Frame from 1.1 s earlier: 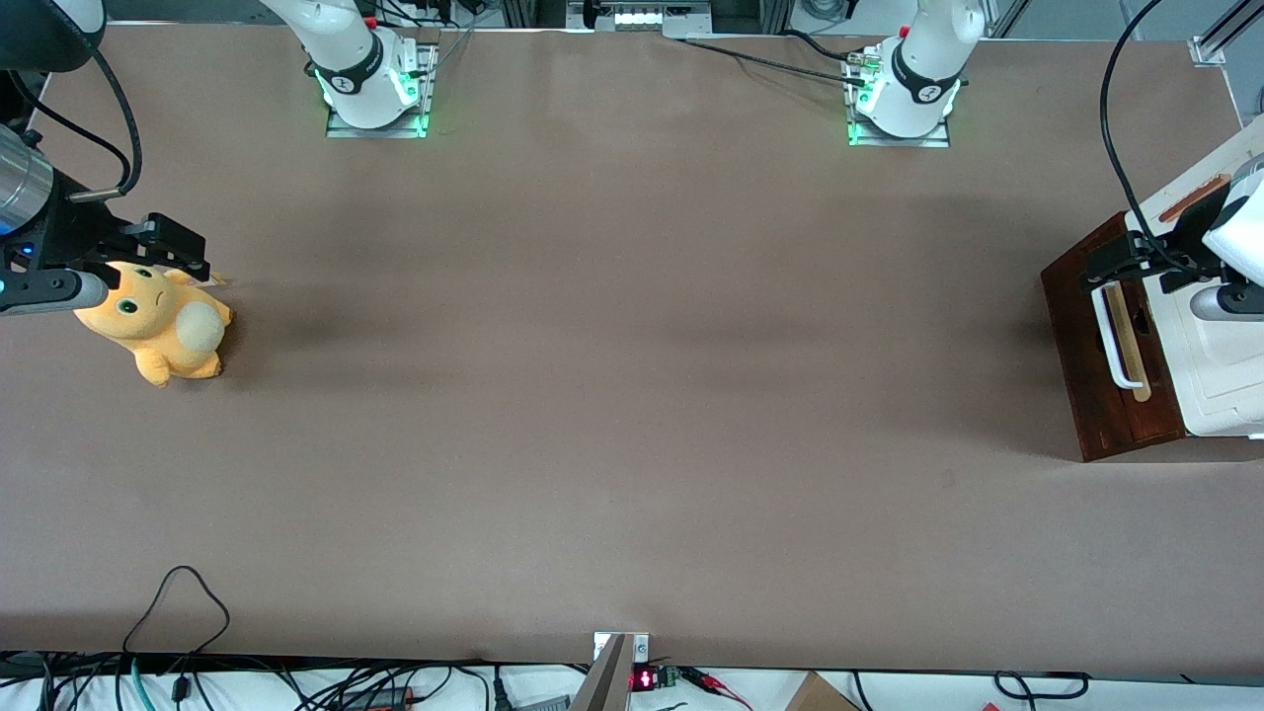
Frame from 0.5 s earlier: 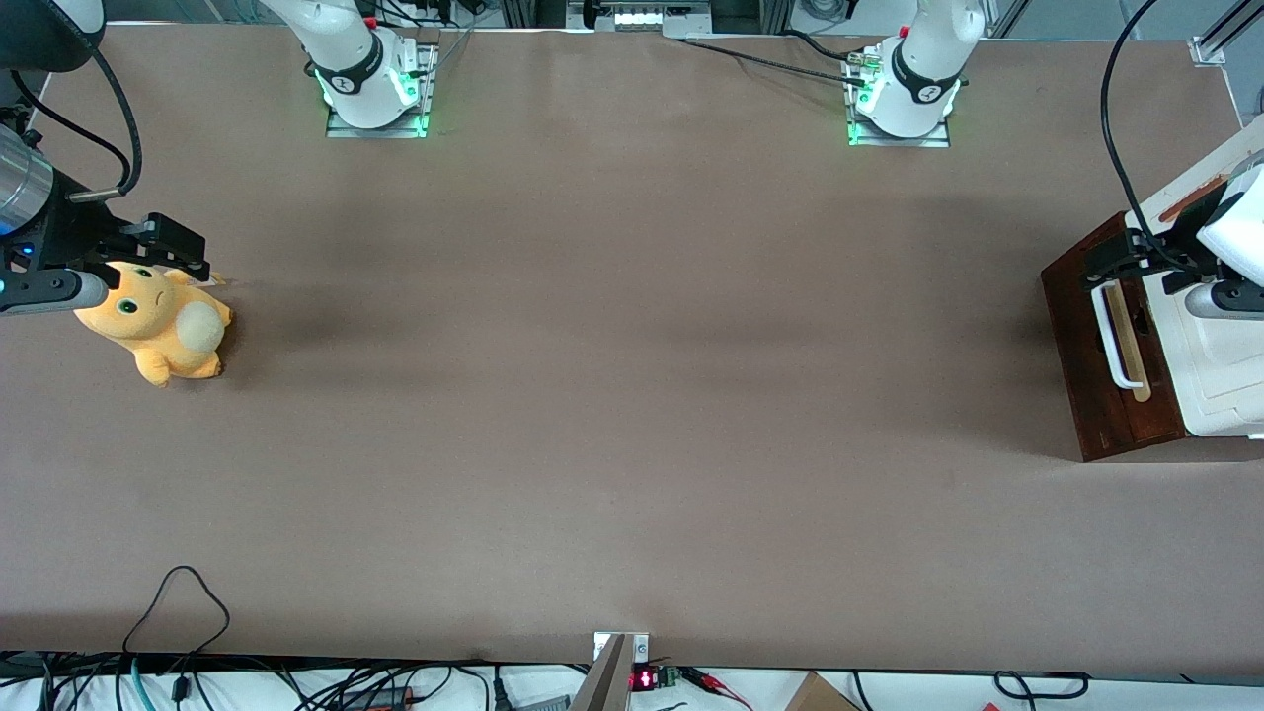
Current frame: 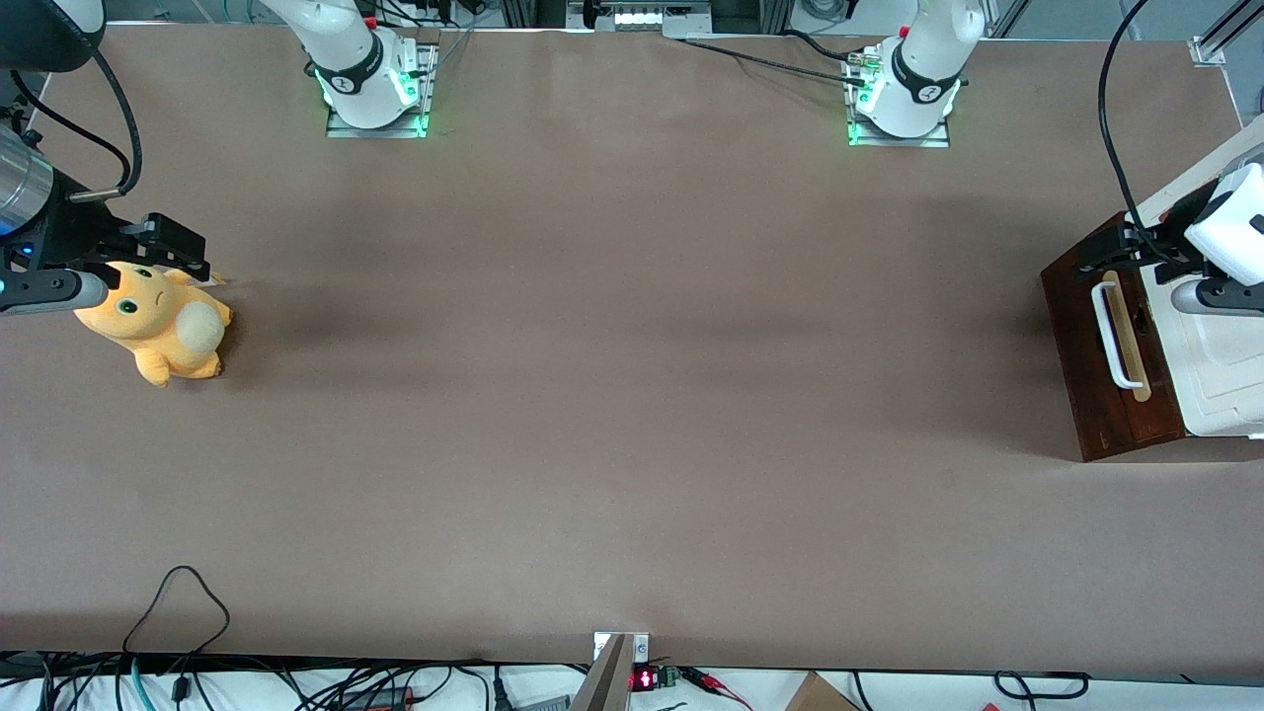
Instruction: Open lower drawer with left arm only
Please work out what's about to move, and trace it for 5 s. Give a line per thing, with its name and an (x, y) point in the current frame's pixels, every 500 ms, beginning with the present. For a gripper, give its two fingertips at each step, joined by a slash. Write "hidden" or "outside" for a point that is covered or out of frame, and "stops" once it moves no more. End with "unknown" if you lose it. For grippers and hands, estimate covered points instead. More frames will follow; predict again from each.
gripper: (1076, 274)/(1154, 277) (1069, 275)/(1146, 280) (1061, 295)/(1150, 293) (1050, 328)/(1115, 315) (1069, 343)/(1122, 330) (1086, 347)/(1131, 334) (1095, 338)/(1134, 322) (1111, 335)/(1141, 323) (1120, 332)/(1139, 325) (1125, 331)/(1136, 326) (1118, 335)/(1129, 331)

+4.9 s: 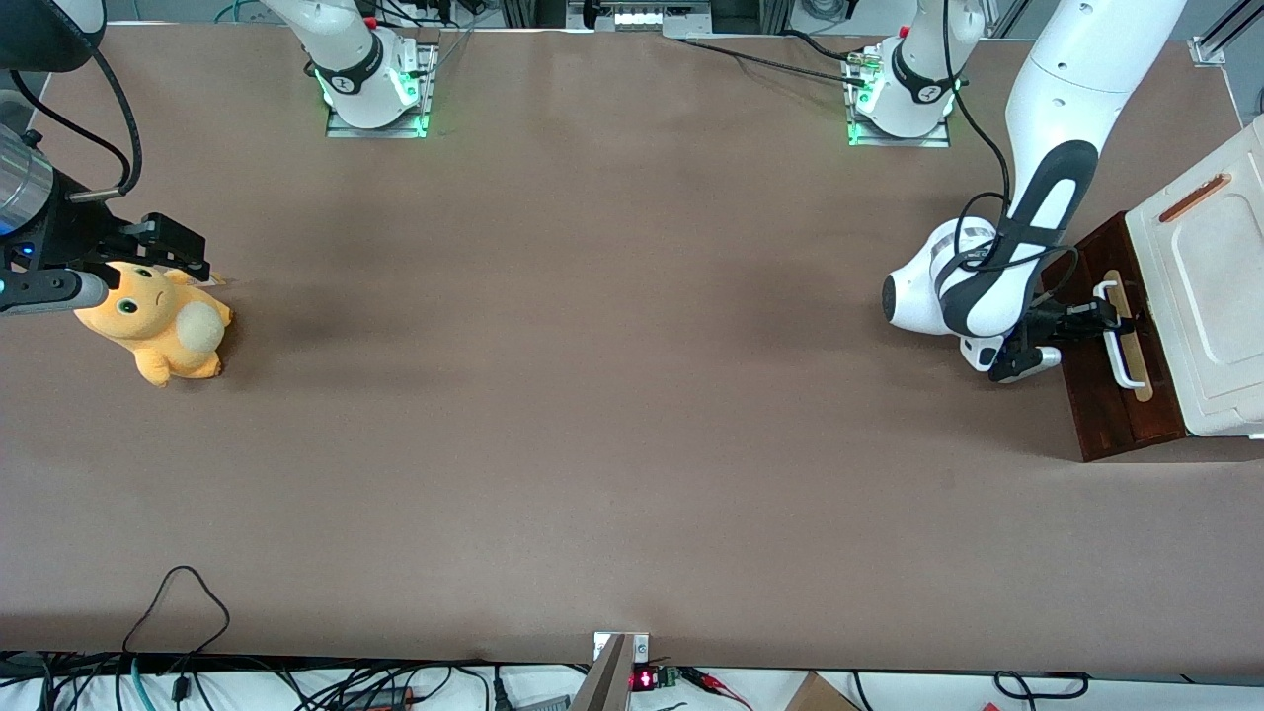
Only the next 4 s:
wooden drawer with white handle: (1181, 334) (1166, 336) (1147, 338) (1133, 339) (1119, 340) stops
gripper: (1124, 332)/(1135, 327) (1103, 340)/(1112, 336) (1083, 341)/(1092, 338) (1062, 343)/(1071, 340) (1052, 344)/(1061, 341) (1027, 354)/(1041, 350) (978, 357)/(1029, 344) (964, 312)/(1042, 304) (1032, 278)/(1113, 282)

